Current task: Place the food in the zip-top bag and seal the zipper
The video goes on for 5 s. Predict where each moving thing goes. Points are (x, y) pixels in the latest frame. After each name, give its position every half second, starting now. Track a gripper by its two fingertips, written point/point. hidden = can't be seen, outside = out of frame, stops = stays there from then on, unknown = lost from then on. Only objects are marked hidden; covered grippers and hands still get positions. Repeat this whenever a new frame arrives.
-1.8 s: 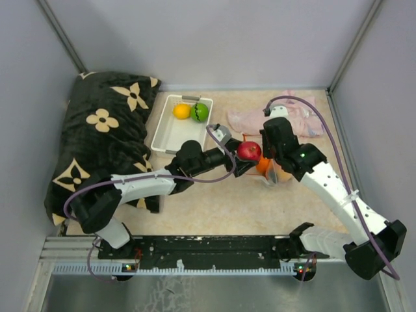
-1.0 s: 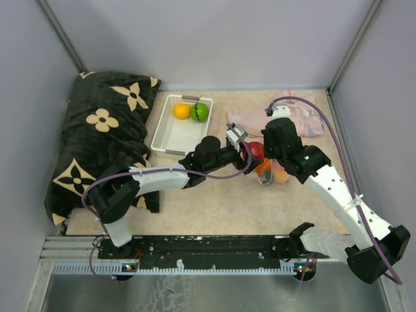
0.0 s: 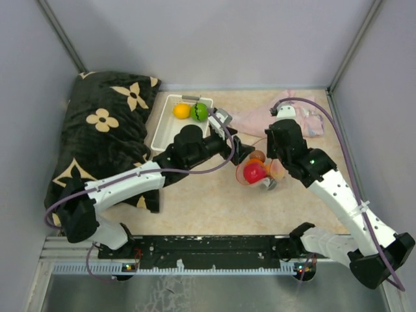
green toy watermelon: (200, 112) (200, 112) (200, 112) (200, 112) (198, 112) (195, 114) (193, 117) (208, 132) (225, 149) (245, 156) (252, 156)
dark green avocado: (269, 183) (269, 182) (268, 182) (267, 181) (267, 180) (267, 180) (267, 180) (267, 181) (266, 181) (264, 182) (260, 182)
robot's left gripper: (237, 132)/(253, 146) (200, 119)/(218, 123) (183, 113)/(200, 109) (188, 110)/(203, 105) (192, 117)/(206, 112) (188, 121)/(202, 117) (187, 123)/(202, 120) (204, 138)/(218, 142) (220, 149)/(232, 158) (245, 155)/(256, 166) (245, 157)/(259, 166)
robot's right gripper: (271, 143)/(271, 143) (271, 142)/(271, 142) (270, 142)/(271, 142) (269, 142)/(270, 142) (268, 142)/(269, 142) (268, 143)/(269, 143) (268, 143)/(268, 143) (267, 144)/(268, 144) (266, 146)/(266, 146) (263, 147)/(263, 147) (261, 147)/(261, 147)

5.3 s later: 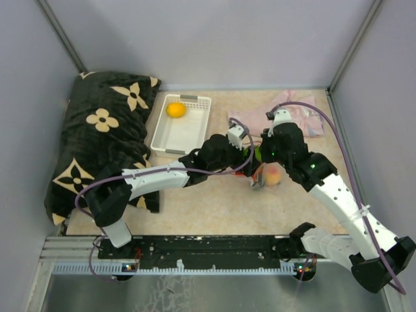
red apple: (245, 168) (247, 169) (248, 169) (246, 171) (244, 173) (240, 166) (239, 160) (243, 156) (240, 165) stops
green toy watermelon: (254, 155) (255, 155) (256, 157) (259, 160) (263, 162) (259, 162) (257, 158) (260, 147) (257, 150) stops
clear zip-top bag with orange zipper: (258, 166) (258, 167) (259, 168) (257, 168) (256, 168) (251, 164) (248, 160) (250, 152) (249, 161) stops
orange: hidden hidden hidden hidden (254, 165) (243, 161) (239, 156) (242, 150) (242, 157) stops
peach: (271, 175) (271, 178) (272, 180) (272, 178) (273, 177) (259, 174) (255, 169) (262, 162) (262, 167) stops
brown round fruit: hidden hidden hidden hidden (261, 157) (248, 156) hidden (248, 140) hidden hidden hidden
dark green avocado: (257, 182) (256, 184) (256, 185) (258, 185) (260, 185) (246, 183) (240, 180) (249, 172) (250, 178) stops
robot's left gripper: (249, 156)/(263, 165) (246, 153)/(263, 162) (247, 157)/(264, 168) (238, 154)/(254, 166) (223, 167)/(231, 170) (232, 159)/(232, 159) (233, 153)/(233, 153) (229, 148)/(229, 148) (227, 148)/(234, 152) (195, 126)/(216, 130) (172, 117)/(193, 116)
robot's right gripper: (260, 148)/(261, 147) (262, 147)/(263, 147) (265, 147)/(266, 147) (265, 148)/(266, 148) (264, 148)/(265, 148) (271, 147)/(272, 147) (279, 147)/(280, 147) (271, 131)/(272, 131) (269, 139)/(270, 139) stops

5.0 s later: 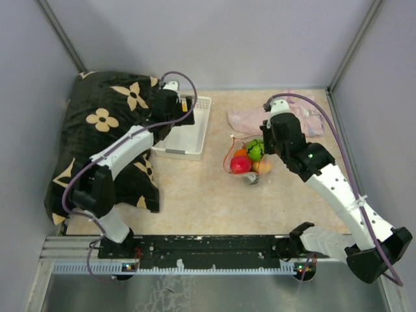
yellow lemon: (178, 109) (178, 109) (181, 111) (185, 113) (186, 112) (185, 110) (183, 109) (191, 119) (212, 139) (227, 151) (240, 156)
orange: (242, 157) (242, 157) (242, 157) (242, 157) (242, 157) (242, 157) (242, 157) (242, 158) (242, 158) (242, 159) (249, 163)
robot's left gripper: (171, 116)/(191, 115) (171, 102)/(190, 108) (172, 101)/(186, 113) (175, 112)/(187, 124) (176, 110)/(191, 119) (179, 111)/(191, 118) (178, 113)/(192, 118) (187, 122)/(200, 127) (210, 140)/(222, 148) (227, 154)/(238, 162) (238, 157)/(249, 166)
robot's right gripper: (266, 139)/(267, 139) (266, 139)/(267, 139) (266, 139)/(267, 139) (266, 139)/(267, 139) (266, 139)/(267, 139) (266, 139)/(267, 139) (265, 141)/(266, 141) (265, 141)/(266, 141) (259, 143)/(264, 141) (248, 150)/(263, 146) (261, 148)/(265, 147)

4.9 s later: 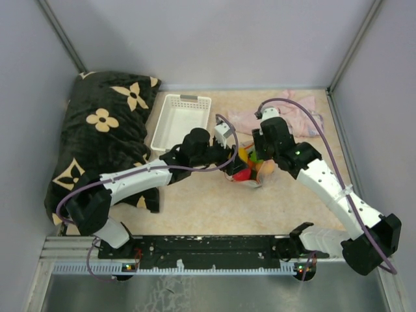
red apple: (241, 172) (244, 174) (245, 176) (245, 177) (243, 177) (241, 178) (233, 173) (225, 173) (221, 174) stops
green toy watermelon: (256, 155) (258, 155) (257, 157) (256, 158) (255, 158) (254, 159) (248, 159) (240, 162) (234, 162) (232, 160) (230, 158)
yellow lemon: (239, 155) (242, 157) (246, 162) (250, 166) (254, 171) (258, 175) (250, 177) (243, 180) (240, 179) (239, 176) (239, 173)
clear zip-top bag with orange zipper: (252, 166) (254, 166) (256, 167) (256, 168) (254, 168) (252, 168) (244, 168) (234, 169) (229, 170) (228, 168) (227, 166)
orange: (248, 163) (250, 165) hidden hidden hidden (244, 166) (237, 165) (226, 166) (220, 167) (219, 167) hidden
dark green avocado: (255, 177) (258, 179) (259, 182) (259, 184) (258, 184) (256, 184) (246, 186) (234, 189) (230, 190) stops
robot's left gripper: (238, 156)/(248, 166) (242, 156)/(252, 168) (246, 157)/(257, 171) (247, 157)/(261, 172) (233, 153)/(249, 168) (224, 166)/(235, 172) (226, 162)/(226, 162) (219, 157)/(219, 157) (211, 161)/(211, 161) (210, 159)/(210, 159) (208, 155)/(208, 155)
robot's right gripper: (258, 149)/(266, 147) (263, 148)/(263, 148) (259, 147)/(259, 147) (258, 148)/(259, 147) (258, 149)/(258, 149) (256, 149)/(257, 149) (253, 149)/(253, 148) (242, 156)/(252, 151) (243, 177)/(256, 166) (239, 185)/(249, 175) (243, 175)/(243, 174)

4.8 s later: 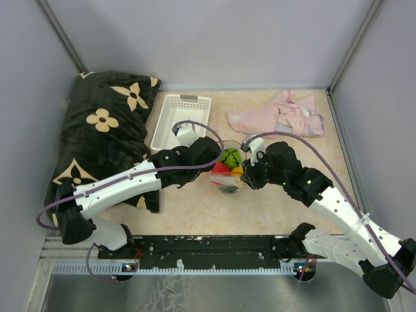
red apple: (220, 172) (222, 173) (225, 174) (227, 176) (229, 180) (229, 180) (228, 179) (227, 178) (218, 181) stops
green toy watermelon: (231, 159) (229, 158) (231, 159) (232, 160) (234, 162) (232, 162) (227, 161) (225, 160) (217, 163) stops
yellow lemon: (239, 174) (241, 172) (243, 172) (245, 172) (247, 175) (247, 173) (245, 169) (244, 169) (234, 175) (234, 177) (235, 179)
clear zip-top bag with orange zipper: (228, 167) (226, 165) (228, 166) (230, 168) (232, 170) (232, 170) (229, 169) (227, 170) (221, 173) stops
orange: hidden (216, 170) (218, 171) (220, 173) (222, 176) (221, 177) (215, 181) (213, 180) (205, 181) stops
dark green avocado: (228, 187) (235, 185) (238, 187) (242, 187) (245, 189) (245, 188) (242, 188) (240, 187) (227, 193) stops
robot's left gripper: (209, 157)/(209, 157) (191, 144)/(197, 143) (180, 141)/(186, 144) (192, 151)/(195, 159) (203, 155)/(204, 161) (208, 161)/(208, 162) (202, 157)/(202, 157) (198, 155)/(198, 155) (199, 159)/(199, 159) stops
robot's right gripper: (241, 177)/(245, 173) (245, 171)/(246, 171) (249, 171)/(249, 171) (251, 172)/(251, 172) (251, 174)/(251, 174) (251, 174)/(251, 174) (259, 168)/(259, 168) (259, 168)/(260, 167) (240, 175)/(246, 164) (208, 164)/(211, 152) (196, 157)/(197, 152)

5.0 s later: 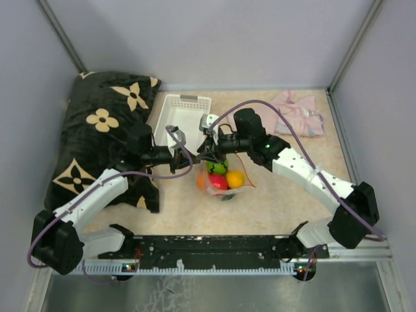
red apple: (218, 183) (218, 183) (220, 181) (225, 181) (230, 182) (232, 181) (234, 180) (245, 183) (248, 176) (255, 200) (259, 218)
green toy watermelon: (217, 165) (217, 165) (216, 164) (219, 165) (225, 165) (229, 163) (233, 163) (241, 166) (241, 161) (247, 183) (252, 202)
yellow lemon: (235, 179) (235, 177) (237, 175) (242, 174) (247, 173) (250, 172) (253, 170) (263, 173) (261, 164) (269, 185) (274, 206)
clear zip-top bag with orange zipper: (223, 175) (223, 175) (225, 175) (227, 175) (230, 175) (232, 175) (234, 175) (244, 177) (244, 173) (254, 191) (257, 209)
orange: (205, 181) (205, 181) (205, 182) (209, 184) (215, 186) (218, 185) (223, 184) (232, 186) (235, 184) (238, 194) (240, 202)
dark green avocado: (226, 194) (226, 194) (229, 192) (235, 192) (242, 191) (244, 190) (247, 190) (257, 192) (261, 183) hidden hidden
robot's left gripper: (200, 161)/(200, 161) (200, 160)/(200, 160) (200, 159)/(200, 159) (198, 158)/(198, 158) (198, 157)/(198, 157) (199, 154)/(199, 154) (200, 153)/(200, 153) (201, 149)/(201, 149) (209, 129)/(210, 130) (180, 128)/(192, 137) (143, 142)/(163, 148)
robot's right gripper: (196, 157)/(196, 152) (197, 156)/(197, 155) (209, 156)/(209, 155) (226, 161)/(226, 160) (242, 164)/(242, 164) (257, 167)/(257, 166) (271, 171)/(271, 170) (280, 171)/(281, 171) (277, 156)/(278, 155) (272, 159)/(283, 153) (269, 160)/(291, 154)

